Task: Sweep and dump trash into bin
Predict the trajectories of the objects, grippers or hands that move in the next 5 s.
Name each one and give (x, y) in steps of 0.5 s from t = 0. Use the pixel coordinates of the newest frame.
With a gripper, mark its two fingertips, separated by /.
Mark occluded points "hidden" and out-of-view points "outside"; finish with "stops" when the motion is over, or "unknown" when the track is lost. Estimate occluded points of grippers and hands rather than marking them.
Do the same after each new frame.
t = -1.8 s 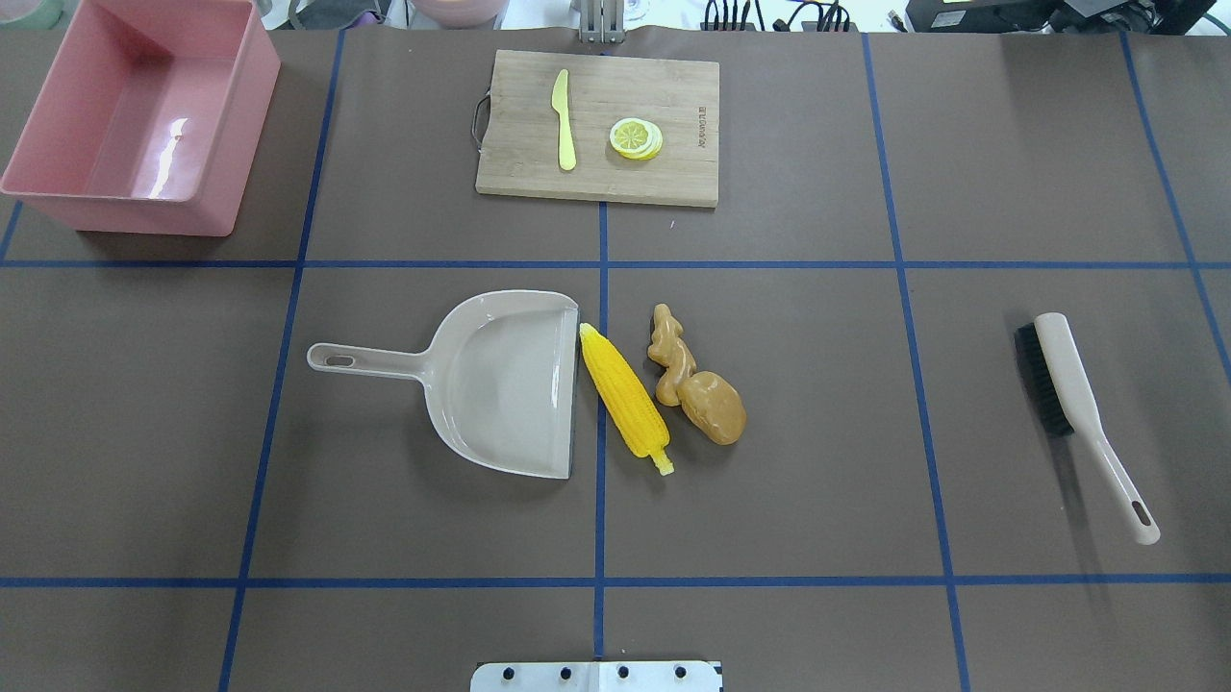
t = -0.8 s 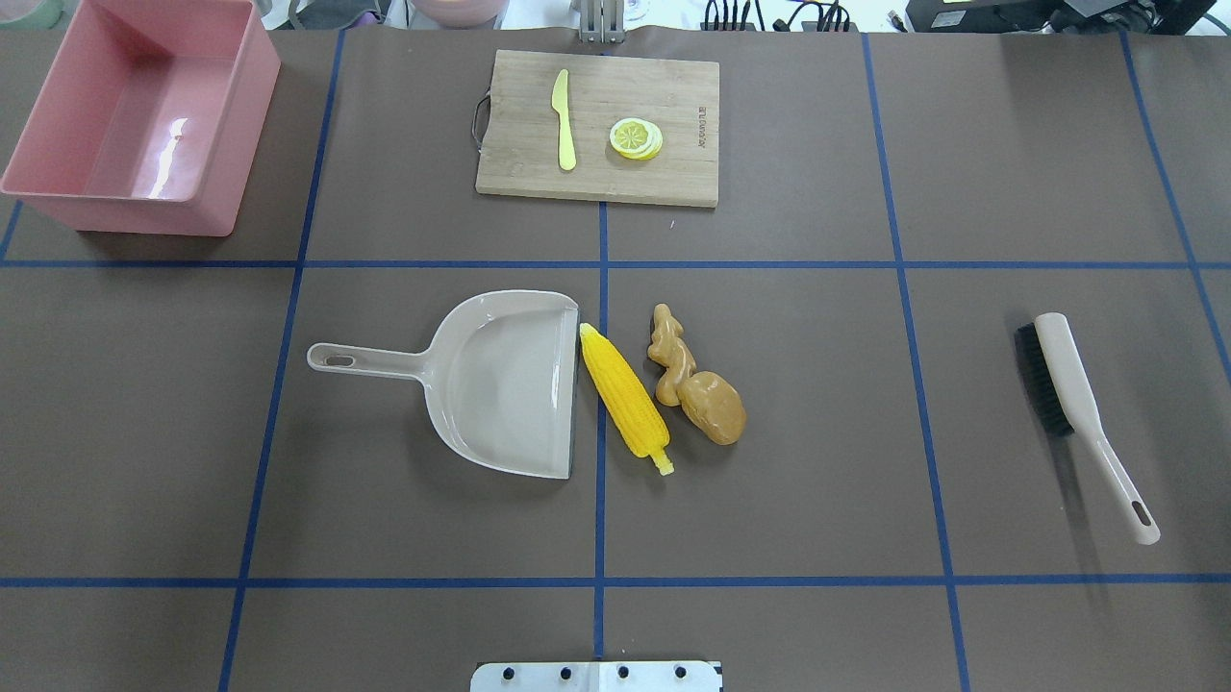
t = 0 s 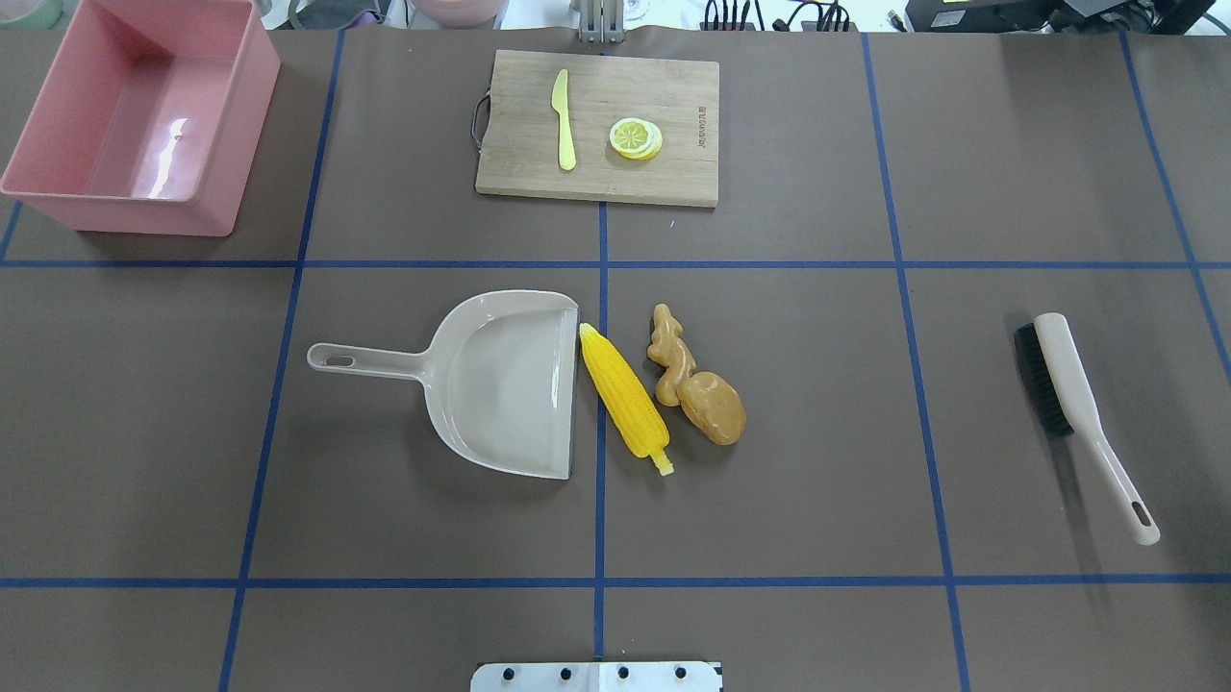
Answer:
white brush with black bristles: (1079, 409) (1079, 409) (1079, 409) (1079, 409) (1079, 409) (1079, 409) (1079, 409) (1079, 409) (1079, 409) (1064, 405) (1047, 401)
robot's left gripper: outside (157, 167)/(182, 231) (279, 204)/(288, 278) (336, 222)/(338, 300) (352, 217)/(351, 299) (346, 238)/(338, 316) (374, 285)/(368, 360) (397, 310)/(393, 382) (404, 326)/(402, 395) (417, 351)/(414, 418) (421, 349)/(419, 416)
robot's right gripper: outside outside (1191, 327)/outside (1126, 376)/(1201, 372) (1105, 428)/(1182, 430) (1085, 464)/(1162, 466) (1080, 488)/(1156, 486) (1087, 502)/(1154, 500) (1087, 512)/(1139, 510) (1103, 517)/(1134, 515) (1090, 513)/(1111, 510)

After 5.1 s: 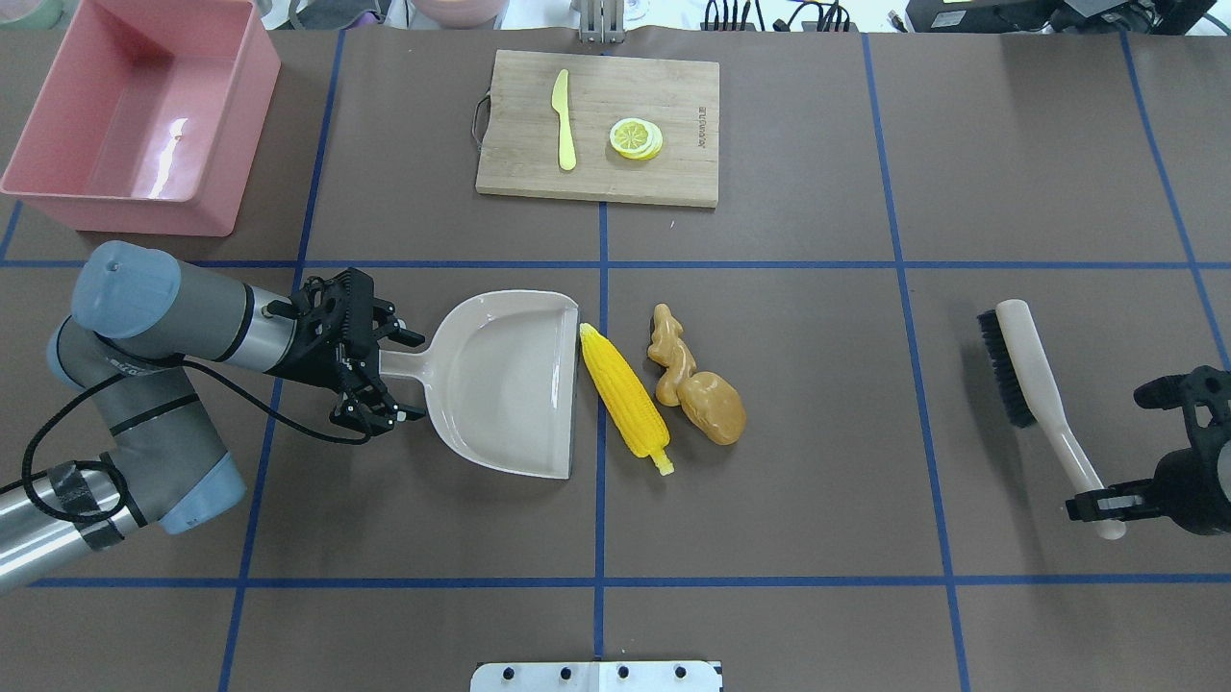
white brush with black bristles: (1043, 400) (955, 406) (858, 412) (768, 424) (703, 435) (651, 431) (613, 424) (574, 417) (601, 372) (656, 313) (638, 335)
yellow corn cob: (625, 396) (625, 396) (625, 396) (622, 398) (604, 401) (569, 403) (534, 401) (498, 398) stops
tan ginger root: (671, 354) (671, 354) (671, 354) (669, 352) (647, 347) (606, 341) (578, 335) (550, 330) stops
brown potato: (712, 408) (712, 408) (712, 408) (694, 414) (656, 424) (614, 430) (579, 427) (544, 424) stops
robot's right gripper: (1069, 510)/(1090, 507) (974, 512)/(995, 511) (870, 522)/(893, 521) (777, 533)/(800, 531) (705, 542)/(728, 540) (654, 541)/(677, 539) (597, 538)/(622, 536) (563, 530)/(588, 529) (591, 481)/(617, 481) (671, 411)/(695, 409) (652, 435)/(674, 433)

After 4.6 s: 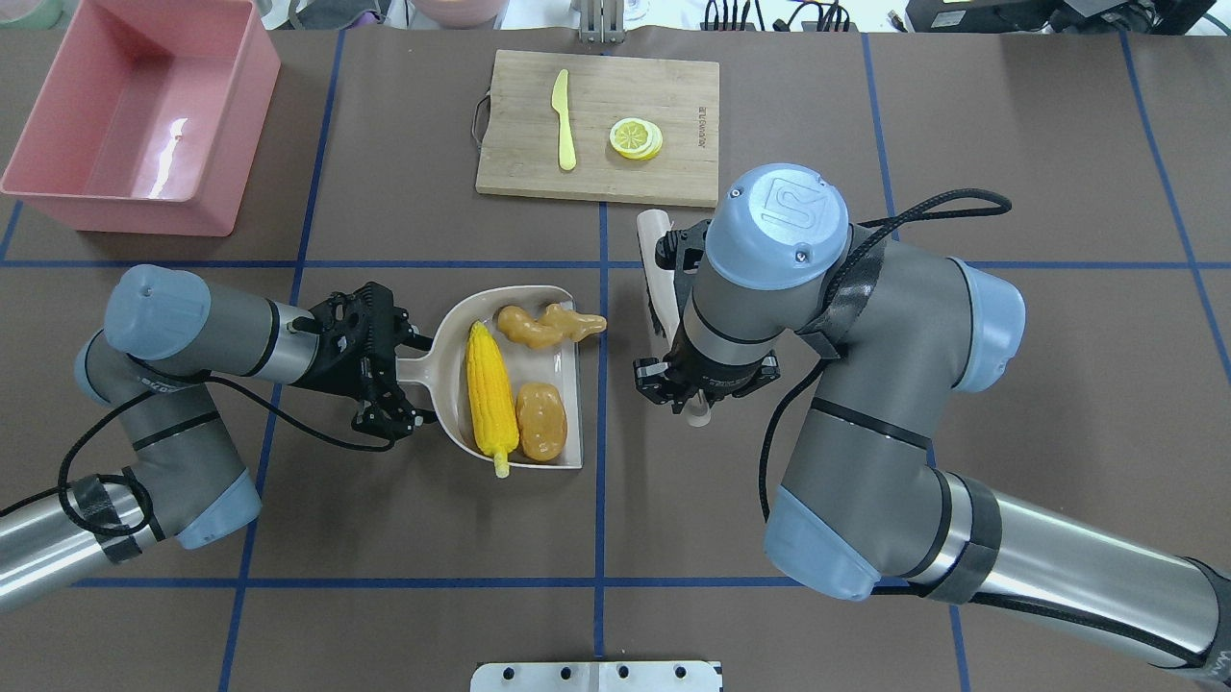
white dustpan: (487, 375) (487, 375) (487, 375) (487, 375) (488, 373) (498, 371) (500, 368) (502, 338) (497, 255) (466, 189) (413, 108)
white brush with black bristles: (665, 304) (633, 342) (596, 368) (598, 356) (703, 281) (902, 236) (1084, 285) (1152, 330) (1163, 352) (1163, 364) (1162, 371)
yellow corn cob: (490, 398) (490, 398) (490, 398) (490, 398) (494, 396) (502, 394) (504, 392) (507, 362) (499, 283) (470, 216) (429, 121)
tan ginger root: (548, 327) (548, 327) (527, 333) (531, 336) (534, 335) (539, 331) (542, 327) (543, 296) (526, 214) (482, 156) (406, 71)
brown potato: (541, 421) (541, 421) (541, 421) (541, 421) (544, 419) (554, 413) (556, 410) (561, 380) (558, 299) (532, 216) (477, 79)
robot's left gripper: (434, 351)/(436, 417) (434, 351)/(436, 417) (434, 350)/(436, 417) (435, 350)/(436, 417) (436, 352)/(438, 415) (442, 366)/(443, 403) (445, 372)/(445, 397) (450, 361)/(451, 386) (436, 277)/(442, 302) (408, 226)/(420, 249) (377, 173)/(398, 184)
robot's right gripper: (674, 411)/(697, 408) (643, 438)/(665, 436) (593, 467)/(616, 466) (592, 458)/(616, 457) (705, 375)/(727, 373) (918, 336)/(940, 334) (1119, 384)/(1142, 383) (1188, 436)/(1210, 435) (1197, 456)/(1219, 456) (1198, 466)/(1219, 465) (1196, 469)/(1218, 468)

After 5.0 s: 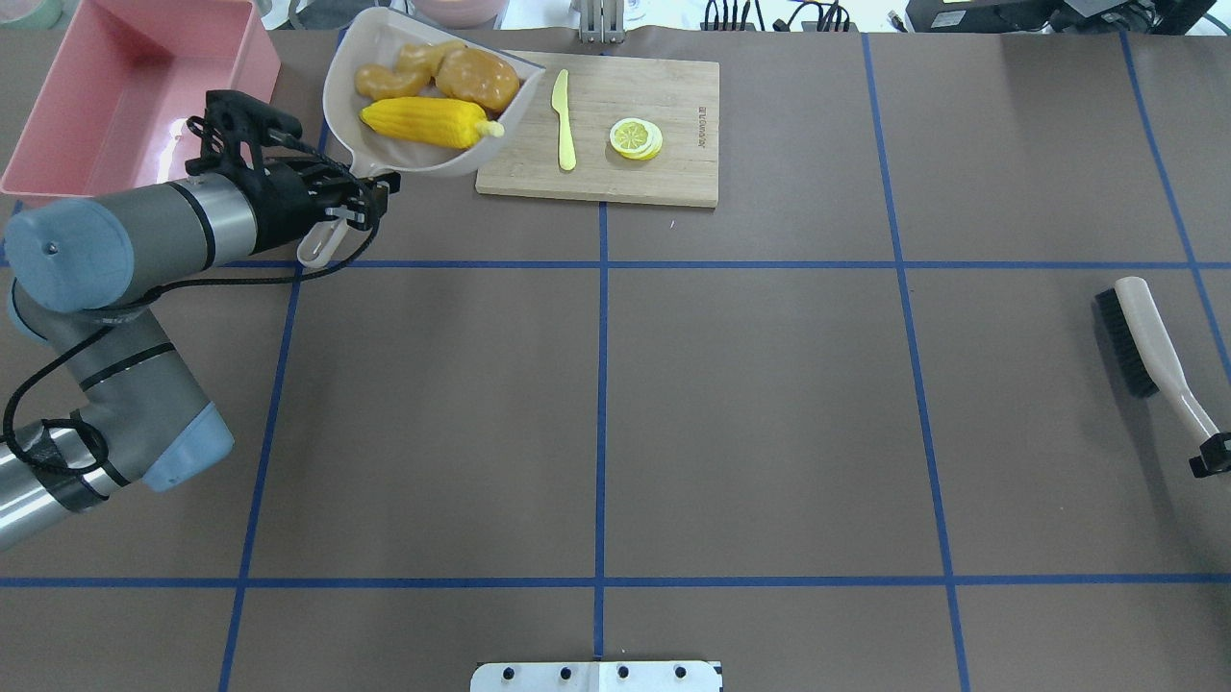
white dustpan: (413, 108) (315, 35) (213, 33) (190, 48) (190, 65) (189, 62) (188, 27) (216, 19) (258, 35) (325, 109) (409, 246)
yellow corn cob: (429, 121) (337, 31) (221, 20) (199, 58) (205, 108) (208, 131) (208, 131) (208, 131) (208, 131) hidden (208, 131)
tan ginger root: (406, 71) (287, 7) (176, 18) (161, 77) (173, 147) (177, 179) stops
brown potato: (477, 79) hidden hidden hidden (125, 173) (111, 174) (96, 175) stops
robot's left gripper: (377, 173)/(398, 184) (301, 97)/(325, 101) (215, 99)/(235, 92) (211, 107)/(216, 82) (211, 84)/(201, 51) (212, 78)/(198, 45) (212, 69)/(210, 39) (220, 83)/(235, 74) (222, 88)/(244, 106) (250, 115)/(266, 142) (345, 262)/(350, 287)
robot's right gripper: (1196, 469)/(1218, 468) (1191, 470)/(1218, 469) (1178, 462)/outside outside outside outside outside outside outside outside outside

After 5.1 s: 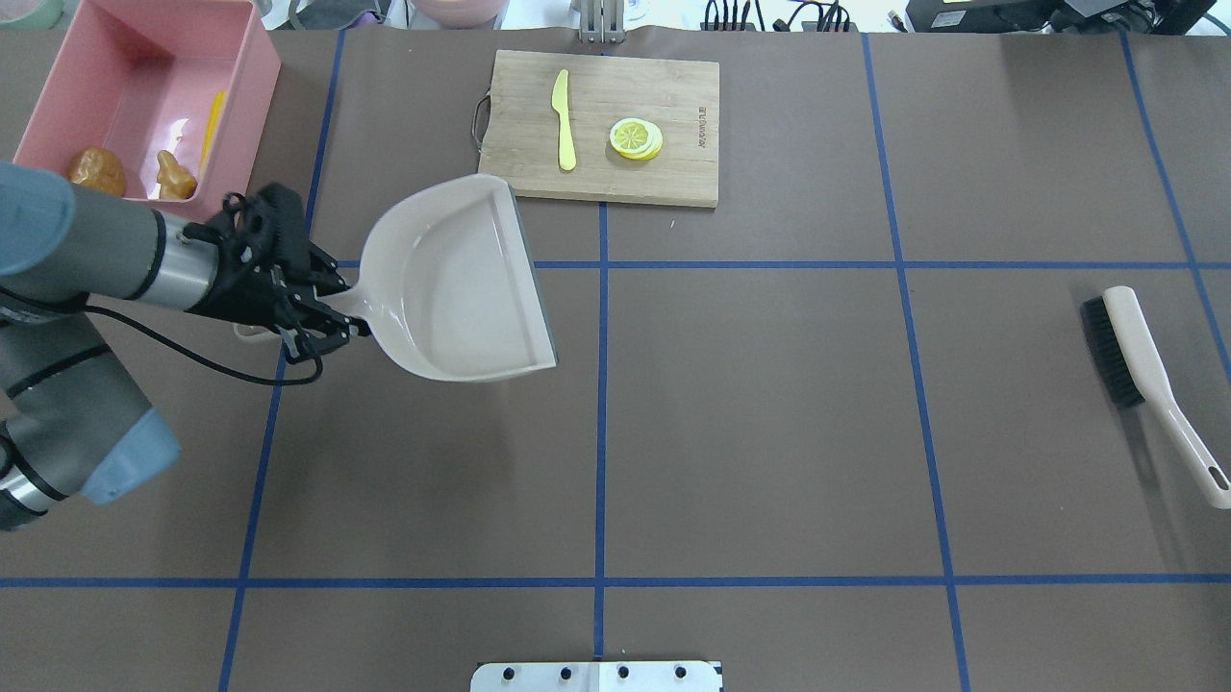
white dustpan: (433, 284) (470, 371) (474, 376) (478, 369) (481, 367) (486, 370) (491, 372) stops
robot's left gripper: (368, 302)/(372, 328) (408, 363)/(404, 389) (412, 361)/(407, 386) (416, 359)/(413, 384) (420, 359)/(417, 384) (431, 361)/(428, 386) (433, 362)/(430, 387) (433, 364)/(430, 389) (431, 366)/(429, 391) stops

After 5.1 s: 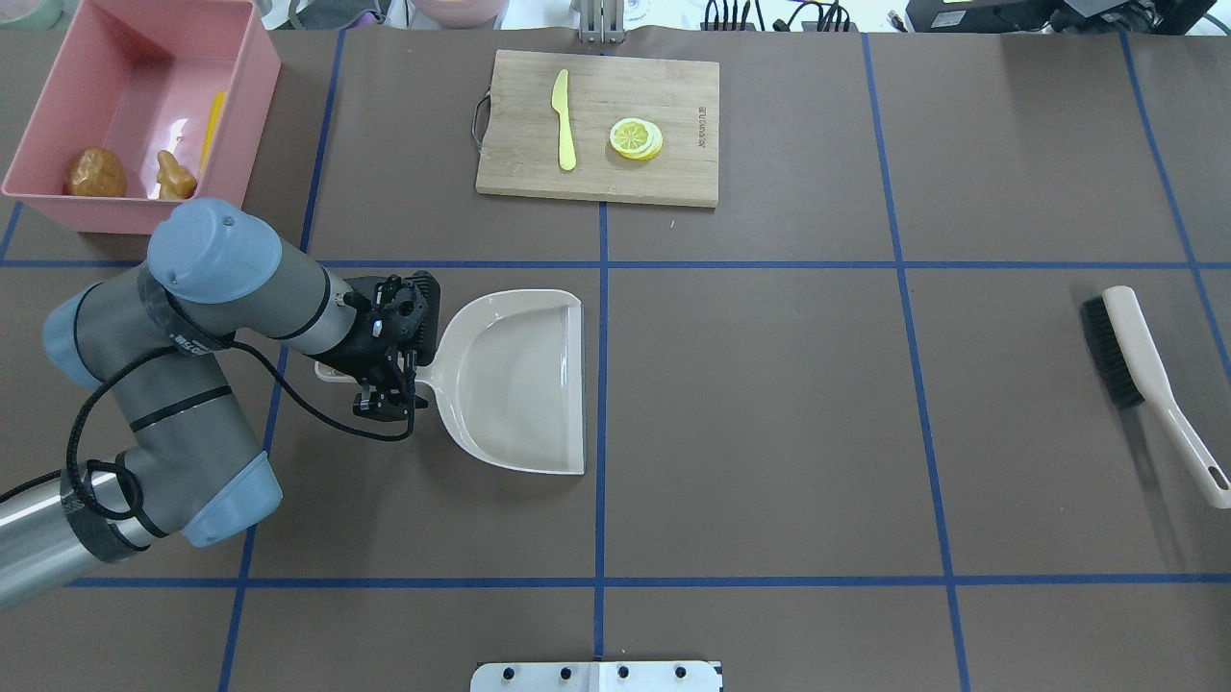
robot's left gripper: (427, 352)/(421, 402) (405, 323)/(398, 395) (319, 223)/(329, 295) (204, 158)/(246, 225) (17, 152)/(84, 197) outside outside outside outside outside outside

